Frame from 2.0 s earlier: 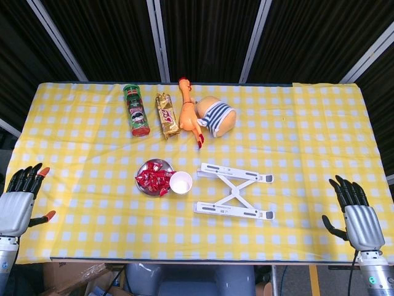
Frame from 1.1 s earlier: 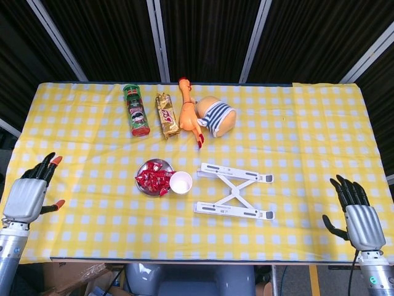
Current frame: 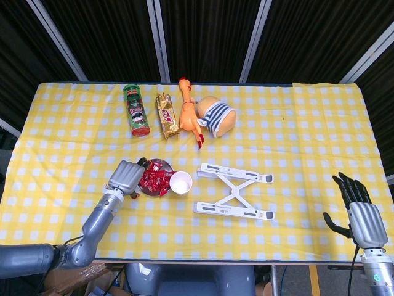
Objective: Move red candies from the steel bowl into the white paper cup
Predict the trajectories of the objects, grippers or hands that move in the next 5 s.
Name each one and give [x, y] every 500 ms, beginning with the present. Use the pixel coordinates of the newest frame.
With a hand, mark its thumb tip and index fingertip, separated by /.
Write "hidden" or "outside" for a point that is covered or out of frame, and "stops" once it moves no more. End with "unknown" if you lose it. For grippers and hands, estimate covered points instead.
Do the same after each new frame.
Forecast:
red wrapped candy: [154, 166] [155, 167] hidden hidden hidden [156, 166] [175, 177] [184, 184] [188, 183] [189, 183] hidden
red wrapped candy: [142, 179] hidden hidden hidden hidden hidden [130, 187] stops
red wrapped candy: [155, 186] [155, 187] [156, 189] [158, 196] [158, 196] [158, 196] [158, 197] hidden hidden hidden hidden
left robot hand: [137, 195]/[150, 162] [146, 195]/[158, 165] [148, 192]/[156, 171] [150, 187]/[154, 175] [148, 179]/[153, 168] [152, 171]/[158, 160] [173, 179]/[180, 170] [182, 185]/[187, 177] [186, 186]/[191, 178] [187, 186]/[194, 176] [189, 185]/[200, 167]

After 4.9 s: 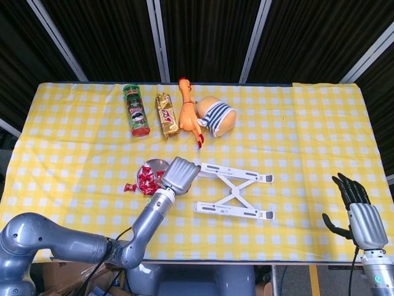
red wrapped candy: hidden hidden [158, 197] [158, 197] hidden hidden hidden hidden [174, 179] [185, 177] [185, 176]
left robot hand: [189, 187]/[199, 168] [191, 180]/[200, 162] [150, 192]/[163, 163] [164, 188]/[159, 177] [171, 195]/[161, 188] [170, 194]/[162, 191] [169, 192]/[163, 190] [174, 186]/[167, 184] [182, 167]/[176, 170] [187, 168]/[183, 165] [161, 177]/[166, 159]

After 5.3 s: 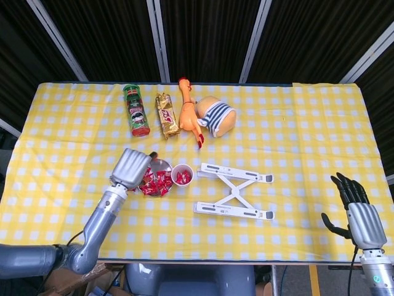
red wrapped candy: [130, 187] [130, 187] [131, 187] [131, 185] [137, 180] [161, 174] [178, 174] stops
left robot hand: [145, 182]/[156, 155] [121, 192]/[126, 170] [127, 193]/[132, 176] [129, 191]/[133, 179] [134, 185]/[140, 171] [157, 179]/[165, 162] [176, 178]/[184, 161] [169, 177]/[178, 156] [152, 180]/[162, 156] [140, 186]/[149, 162] [139, 182]/[147, 160]

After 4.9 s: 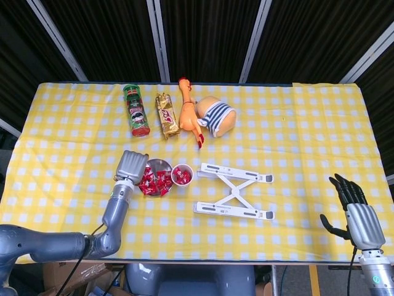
red wrapped candy: [146, 171] [147, 171] hidden hidden [167, 169] [183, 173] stops
left robot hand: [138, 182]/[147, 158] [141, 180]/[149, 164] [145, 178]/[152, 167] [149, 175]/[156, 165] [163, 174]/[170, 160] [177, 180]/[186, 162] [168, 177]/[176, 155] [135, 183]/[145, 158] [142, 188]/[152, 164] [148, 189]/[159, 167] [149, 188]/[160, 167]

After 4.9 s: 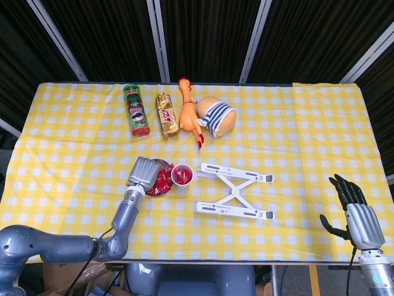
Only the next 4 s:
left robot hand: [150, 189]/[160, 167] [148, 187]/[158, 166] [151, 186]/[159, 170] [150, 183]/[158, 170] [153, 179]/[161, 167] [168, 176]/[176, 164] [180, 178]/[188, 165] [182, 181]/[191, 162] [184, 180]/[193, 158]

